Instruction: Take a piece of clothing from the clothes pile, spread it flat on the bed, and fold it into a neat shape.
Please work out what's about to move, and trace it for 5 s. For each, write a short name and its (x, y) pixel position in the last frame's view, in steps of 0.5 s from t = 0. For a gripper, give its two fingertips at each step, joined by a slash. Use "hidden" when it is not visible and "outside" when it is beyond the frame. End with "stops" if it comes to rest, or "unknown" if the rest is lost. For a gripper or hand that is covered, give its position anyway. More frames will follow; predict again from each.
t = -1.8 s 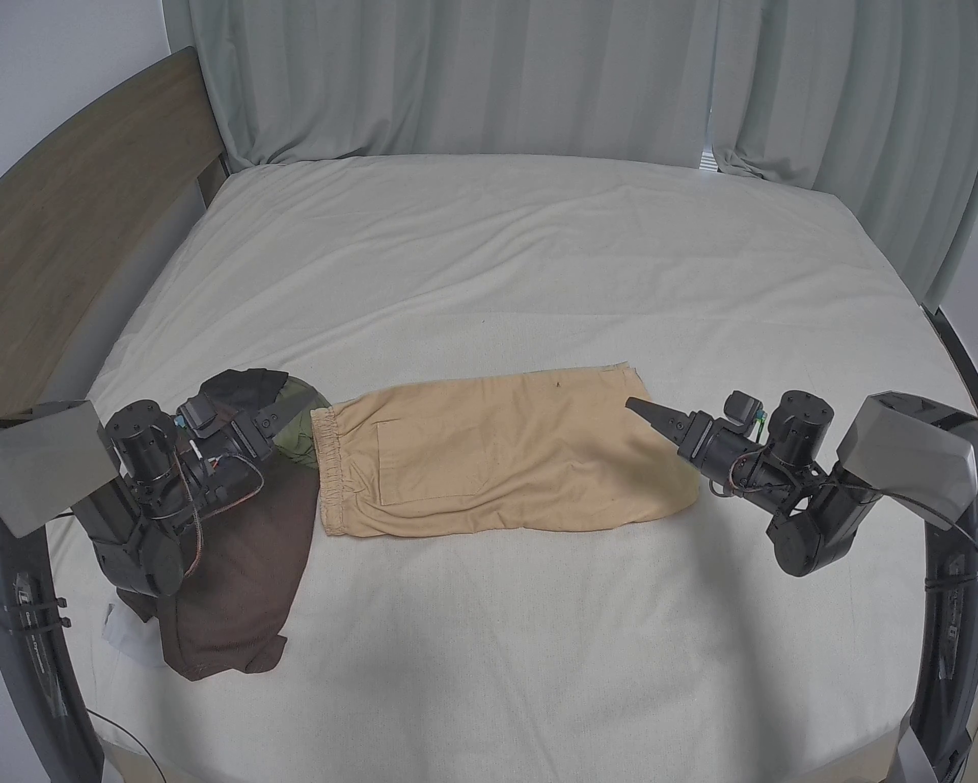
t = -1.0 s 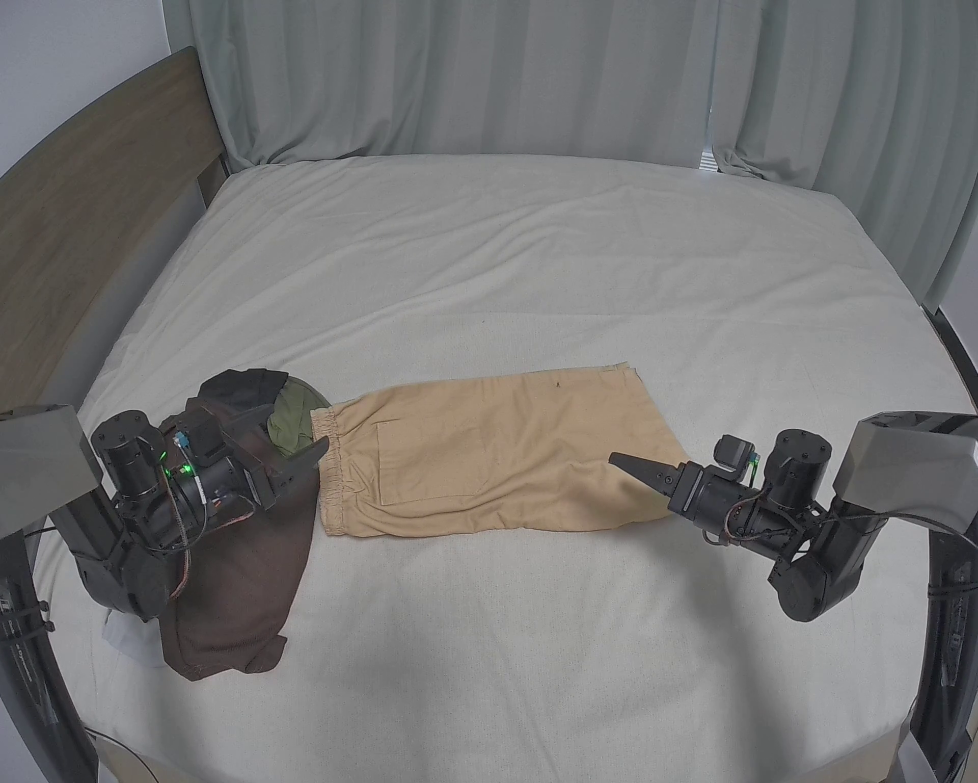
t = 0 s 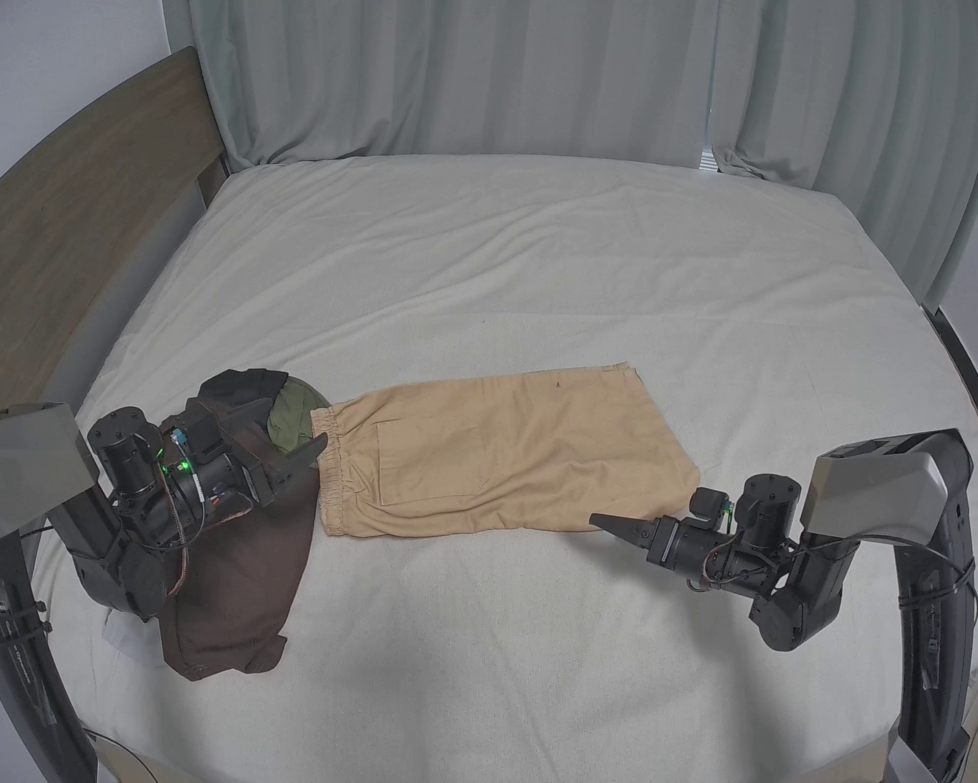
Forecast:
tan shorts: (506, 453) (506, 453) (506, 453) (506, 453) (506, 454) (513, 463) (533, 491) (555, 525) (558, 531) stops
robot's left gripper: (269, 402)/(321, 436) (269, 402)/(322, 436) (270, 401)/(323, 436) (270, 401)/(323, 436) (271, 402)/(324, 437) (274, 407)/(326, 441) (278, 413)/(330, 447) (281, 417)/(332, 452) (293, 422)/(342, 450) stops
robot's right gripper: (595, 514)/(625, 528) (589, 517)/(621, 531) (583, 482)/(617, 500) (566, 478)/(601, 497) (582, 494)/(584, 495) (591, 510)/(594, 512) (612, 543)/(614, 544) (641, 590)/(644, 590) (644, 597)/(647, 598) (615, 639)/(664, 638) (604, 651)/(650, 635)

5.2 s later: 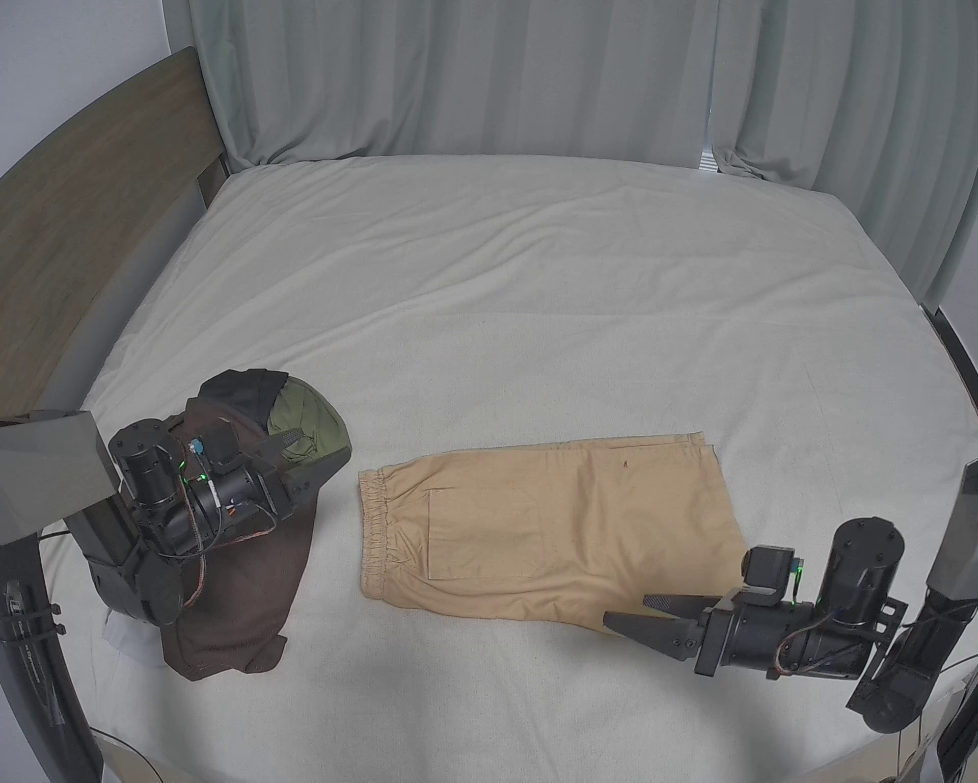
robot's left gripper: (300, 431)/(345, 451) (308, 445)/(351, 467) (319, 459)/(361, 481) (327, 478)/(366, 492) (335, 503)/(373, 515) (345, 527)/(384, 539) (352, 546)/(390, 557) (368, 568)/(407, 581) (383, 574)/(421, 582) stops
robot's right gripper: (608, 616)/(648, 597) (658, 569)/(682, 538) (676, 559)/(698, 524) (674, 563)/(698, 529) (669, 568)/(695, 533) (668, 571)/(694, 536) (666, 572)/(692, 538) (665, 573)/(692, 539) (664, 575)/(691, 540) (660, 579)/(689, 543) (660, 582)/(689, 546)

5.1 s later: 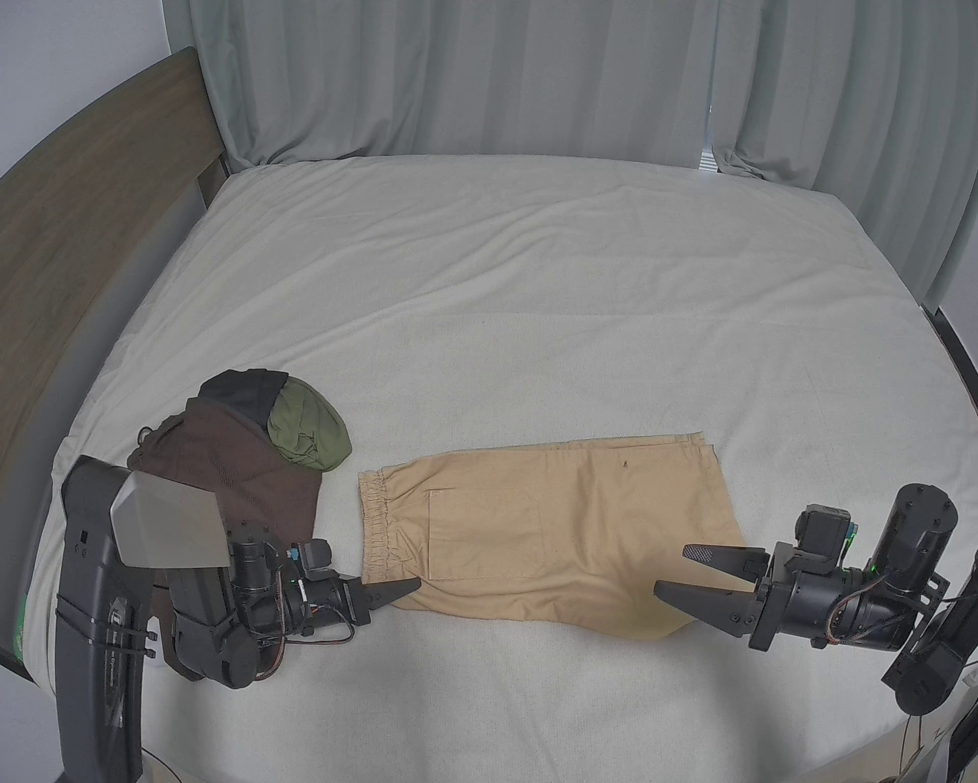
tan shorts: (559, 534) (559, 534) (559, 534) (559, 534) (559, 534) (557, 533) (549, 533) (536, 534) (518, 538) (487, 541) (473, 546)
robot's left gripper: (395, 576)/(419, 581) (402, 574)/(406, 575) (401, 578)/(407, 579) (385, 560)/(421, 556) (396, 551)/(404, 549) (394, 543)/(400, 542) (387, 535)/(393, 534) (366, 529)/(372, 528) (343, 529)/(348, 529) (308, 520)/(313, 520) (289, 523)/(293, 522)
robot's right gripper: (659, 582)/(689, 546) (660, 584)/(689, 548) (659, 585)/(688, 548) (658, 590)/(687, 554) (657, 591)/(687, 555) (656, 596)/(687, 560) (656, 599)/(686, 563) (649, 610)/(682, 568) stops

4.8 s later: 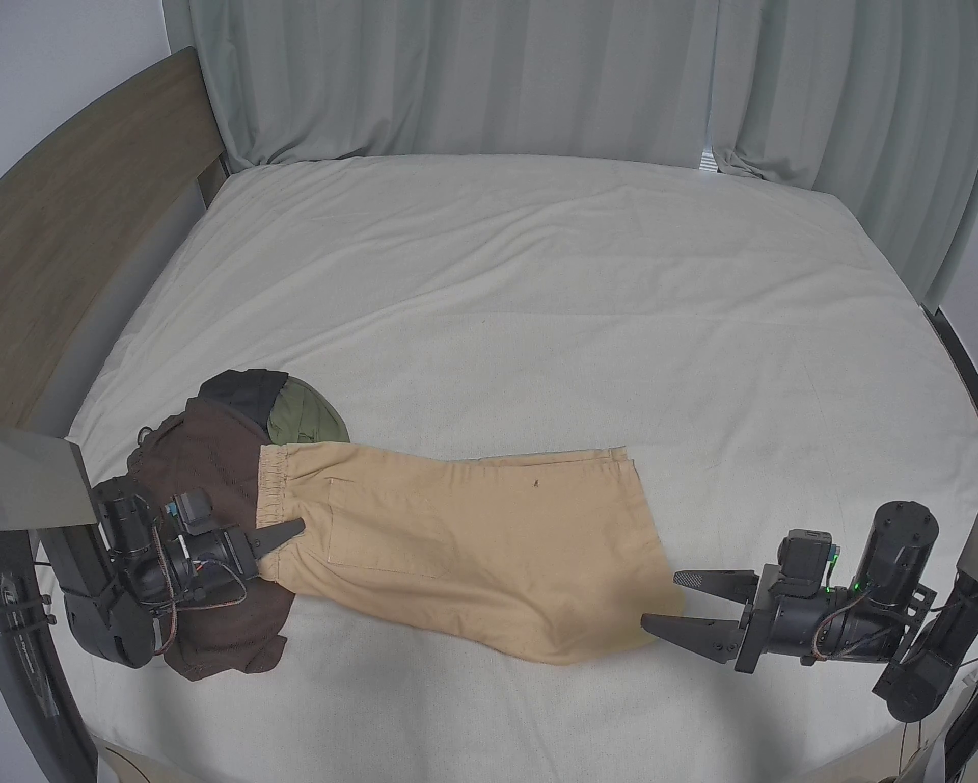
tan shorts: (477, 544) (468, 547) (478, 546) (513, 544) (529, 548) (543, 551) (552, 555) (558, 558) stops
robot's left gripper: (294, 522)/(299, 521) (284, 525)/(288, 525) (315, 515)/(320, 515) (408, 496)/(414, 497) (463, 511)/(469, 512) (501, 515)/(506, 515) (548, 528)/(554, 528) (542, 532)/(575, 532) (510, 519)/(552, 521) (435, 509)/(476, 514) (343, 533)/(377, 572)
robot's right gripper: (645, 614)/(679, 573) (645, 614)/(679, 572) (645, 612)/(678, 570) (649, 604)/(682, 563) (655, 578)/(688, 541) (668, 548)/(701, 518) (674, 531)/(705, 504) (676, 526)/(707, 499) (674, 536)/(706, 509) (669, 562)/(702, 534) (656, 583)/(692, 559)

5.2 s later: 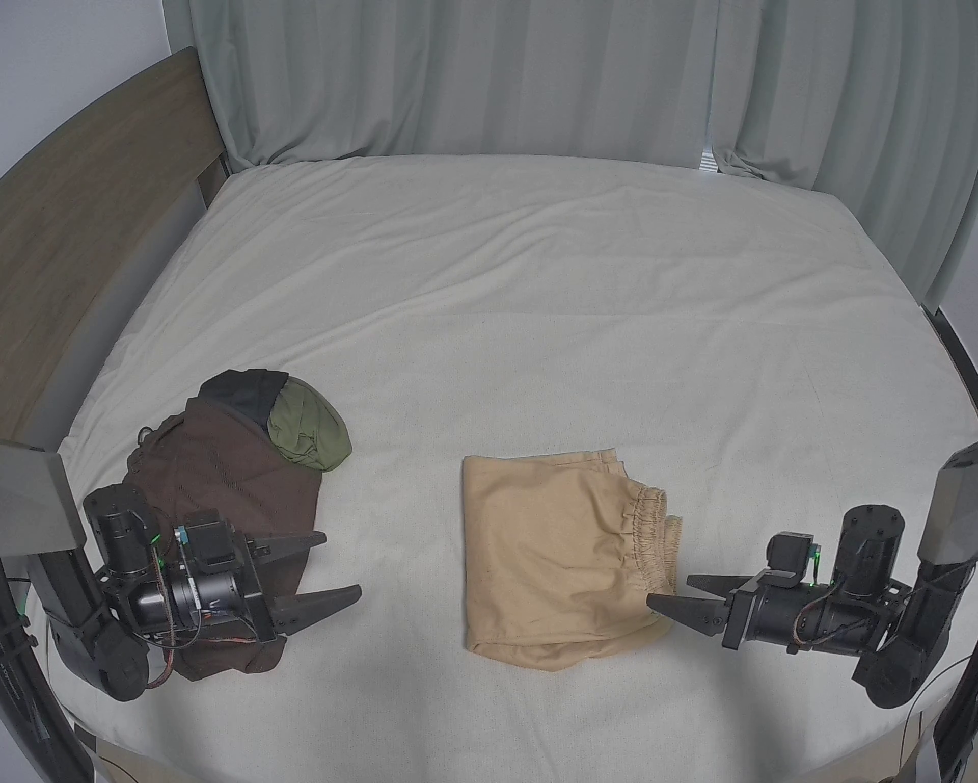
tan shorts: (565, 560) (565, 560) (565, 560) (565, 560) (561, 554) (555, 526) (553, 460) (551, 395) (545, 355) (536, 333) (535, 358)
robot's left gripper: (324, 536)/(357, 589) (306, 540)/(341, 598) (310, 548)/(345, 605) (309, 544)/(343, 602) (309, 543)/(343, 602) (310, 546)/(344, 605) stops
robot's right gripper: (652, 593)/(691, 574) (649, 606)/(692, 602) (621, 591)/(662, 604) (609, 591)/(629, 600) (609, 579)/(617, 582) (596, 515)/(603, 518) (591, 429)/(595, 433) (583, 337)/(586, 342) (573, 311)/(576, 317) (560, 289)/(564, 295) (560, 357)/(564, 362)

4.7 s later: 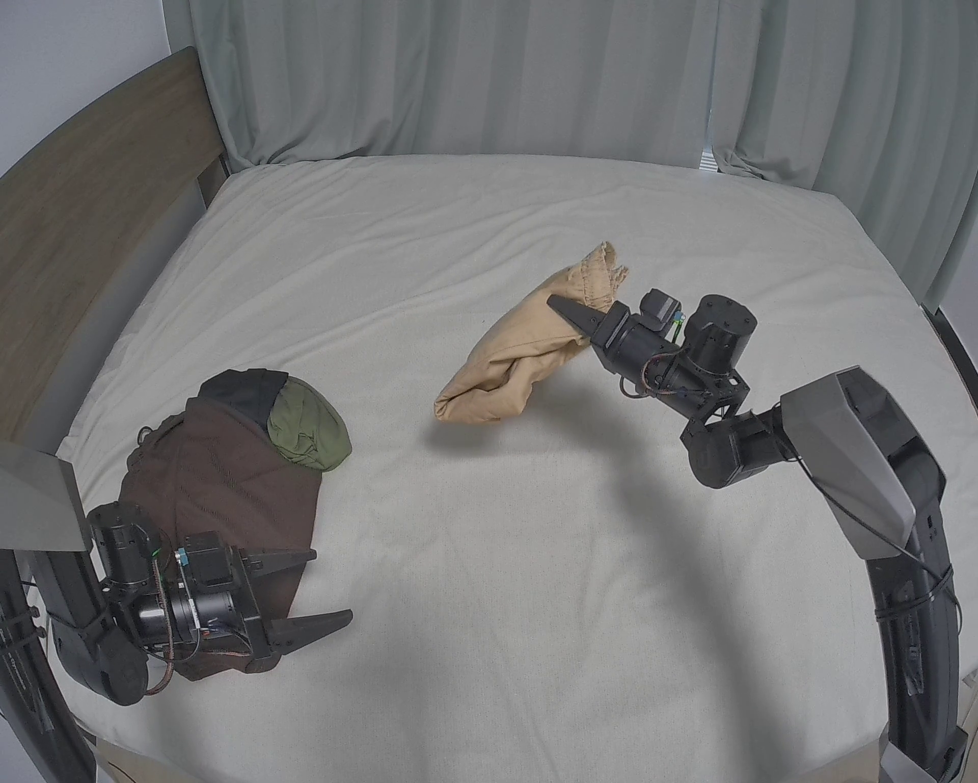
tan shorts: (532, 340) (537, 371) (542, 403) (547, 434) stops
robot's left gripper: (314, 553)/(348, 613) (315, 550)/(348, 611) (317, 553)/(350, 613) (317, 552)/(350, 613) (319, 548)/(352, 610) (317, 545)/(350, 607) (318, 547)/(351, 610) (330, 537)/(362, 609) (391, 553)/(409, 683) (252, 524)/(277, 695) (126, 640)/outside
robot's right gripper: (554, 296)/(558, 301) (565, 396)/(570, 401) (572, 447)/(580, 453) (569, 465)/(596, 482) (548, 489)/(580, 500) (573, 377)/(599, 397) (607, 406)/(632, 426) (645, 378)/(676, 388) (773, 389)/(808, 371) (938, 459)/(958, 408) (918, 664)/(959, 594)

